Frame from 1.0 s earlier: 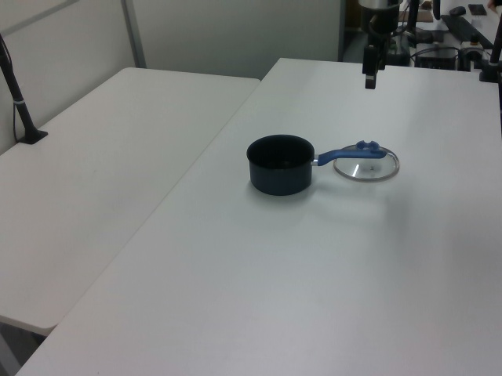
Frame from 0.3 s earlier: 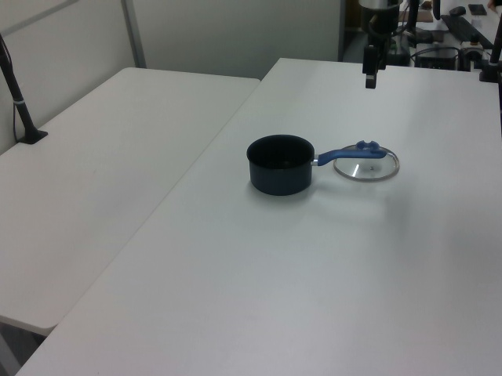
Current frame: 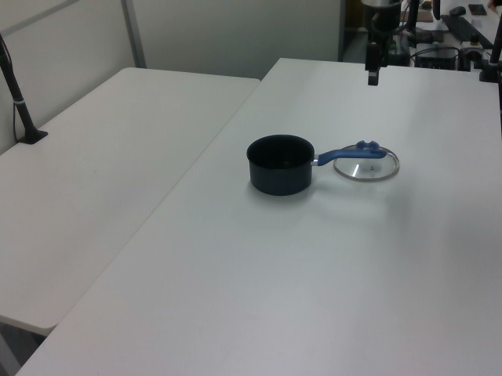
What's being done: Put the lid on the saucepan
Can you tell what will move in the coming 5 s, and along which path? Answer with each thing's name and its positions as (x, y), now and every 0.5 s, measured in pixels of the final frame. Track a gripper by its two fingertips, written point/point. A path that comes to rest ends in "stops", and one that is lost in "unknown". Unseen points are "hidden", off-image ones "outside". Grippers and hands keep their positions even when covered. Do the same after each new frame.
glass lid with blue knob: (366, 161) (366, 161) (366, 161) (366, 161) (366, 161) (366, 161) (367, 157) (344, 116) (307, 118) (287, 136) (281, 147)
gripper: (382, 68)/(373, 85) (383, 79)/(384, 96) (377, 118)/(380, 135) (370, 135)/(374, 152) (366, 141)/(369, 157) (366, 146)/(368, 159) (368, 143)/(368, 154) (349, 102)/(345, 112) (313, 104)/(304, 112) (291, 124)/(282, 133) (290, 130)/(282, 139)

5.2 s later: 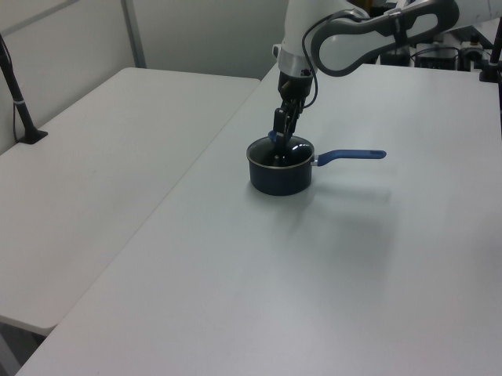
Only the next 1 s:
gripper: (290, 132)/(281, 143) (291, 123)/(278, 137) (335, 89)/(322, 105)

